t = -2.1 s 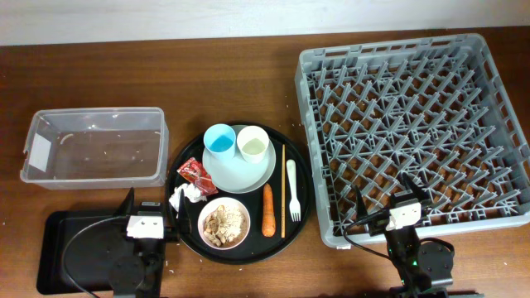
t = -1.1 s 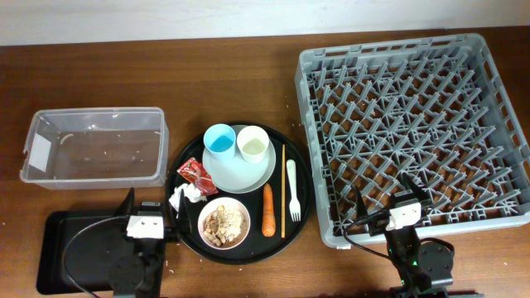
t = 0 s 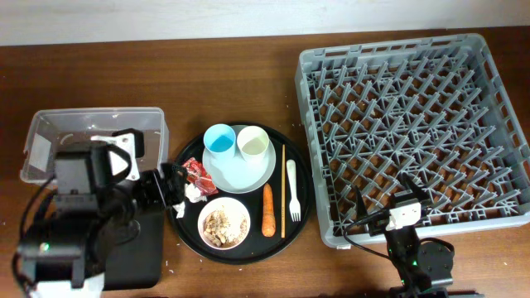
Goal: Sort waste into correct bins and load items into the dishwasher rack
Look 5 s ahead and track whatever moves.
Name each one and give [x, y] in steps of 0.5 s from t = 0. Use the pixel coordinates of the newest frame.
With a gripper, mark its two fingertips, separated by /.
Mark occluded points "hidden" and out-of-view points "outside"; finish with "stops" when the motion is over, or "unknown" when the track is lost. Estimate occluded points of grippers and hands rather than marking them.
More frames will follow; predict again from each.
red snack wrapper: [197, 175] [197, 175] [199, 177] hidden hidden [131, 123] [53, 128] [85, 151] stops
robot's left gripper: [144, 179]/[184, 171] [186, 184]/[204, 175] [200, 190]/[216, 182] [197, 196]/[214, 188] [205, 196]/[205, 196] [150, 148]/[150, 148] [83, 148]/[83, 148] [72, 153]/[92, 121] [134, 187]/[159, 178] [174, 186]/[194, 183] [181, 194]/[196, 193]

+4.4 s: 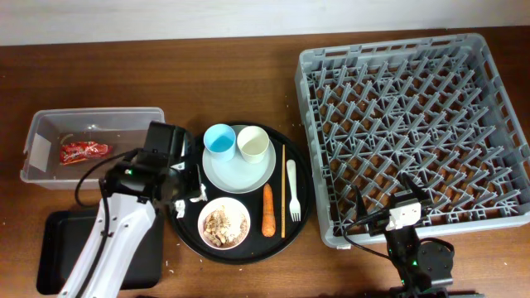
crumpled white napkin: [187, 197] [187, 197] [174, 153] [130, 139] [117, 154] [119, 161] stops
robot's left gripper: [175, 185]/[195, 182] [179, 194]/[197, 192] [185, 171]/[185, 171] [99, 136]/[99, 136] [102, 156]/[122, 140] [124, 194]/[149, 179] [139, 229]/[164, 215] [181, 218]/[207, 214] [229, 210]/[249, 210] [240, 216]/[256, 217] [241, 221]/[255, 222]

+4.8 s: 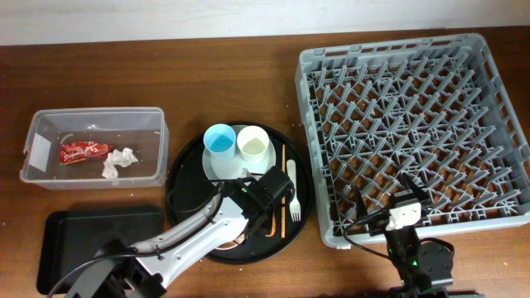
pink bowl: [224, 223] [224, 223] [216, 215] [169, 211] [113, 210] [96, 213] [92, 218] [94, 223] [90, 221] [89, 218] [92, 209]
rice and food scraps: [223, 225] [223, 225] hidden hidden [100, 214] [94, 228] [94, 243] [104, 252] stops
robot's left gripper: [240, 221]/[256, 222] [242, 223]/[252, 224] [241, 220]/[241, 220] [189, 190]/[189, 190] [130, 186]/[130, 186] [95, 203]/[95, 203] [95, 200]/[95, 200] [89, 215]/[89, 215] [87, 213]/[87, 213] [85, 210]/[85, 210] [81, 208]/[81, 208]

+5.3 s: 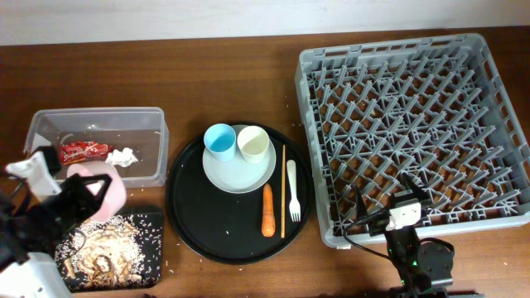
pink bowl: [96, 191] [178, 192] [203, 205] [207, 210] hidden hidden hidden [206, 210] stops
robot's left gripper: [109, 177]/[109, 177] [200, 186]/[200, 186] [231, 205]/[231, 205] [220, 203]/[231, 204] [249, 207]/[263, 210] [255, 206]/[269, 206] [256, 209]/[272, 208] [259, 217]/[271, 217] [261, 218]/[269, 217] [257, 216]/[266, 216] [160, 207]/[168, 202]

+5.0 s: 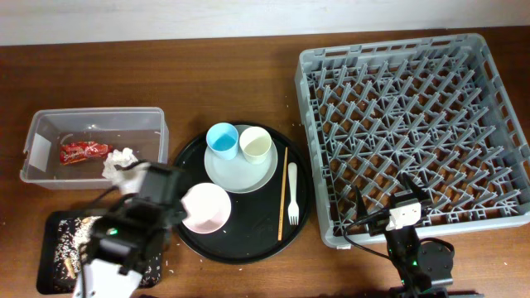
robot's left gripper: [160, 207]/[168, 202] [96, 240]/[101, 231] [107, 238]/[109, 231] [96, 233]/[108, 204] [150, 203]/[173, 192] [199, 203]/[223, 203] [222, 200]/[248, 202] [231, 198]/[261, 202] [232, 185]/[262, 189] [224, 179]/[254, 181] [207, 153]/[236, 150]

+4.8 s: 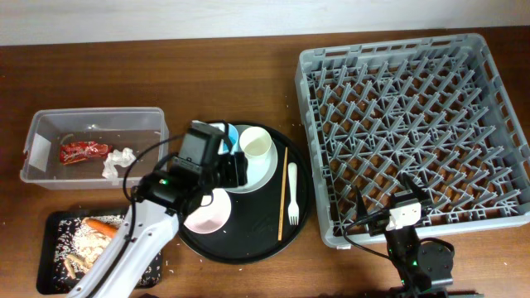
blue cup: [223, 141] [223, 141] [223, 141] [223, 141] [223, 141] [216, 137] [211, 117] [264, 145] [280, 155] stops
robot's left gripper: [215, 163]/[245, 161] [204, 170]/[237, 167] [187, 183]/[222, 181] [202, 135]/[232, 130] [204, 144]/[218, 139] [210, 143]/[210, 143] [166, 109]/[166, 109] [244, 134]/[244, 134] [260, 142]/[260, 142] stops
robot's right gripper: [358, 186]/[401, 175] [358, 186]/[401, 175] [399, 196]/[451, 186] [359, 181]/[396, 176] [356, 180]/[392, 178] [355, 183]/[394, 181] [339, 186]/[373, 175] [317, 182]/[311, 149] [308, 195]/[295, 154] [294, 196]/[282, 156] [288, 183]/[281, 157]

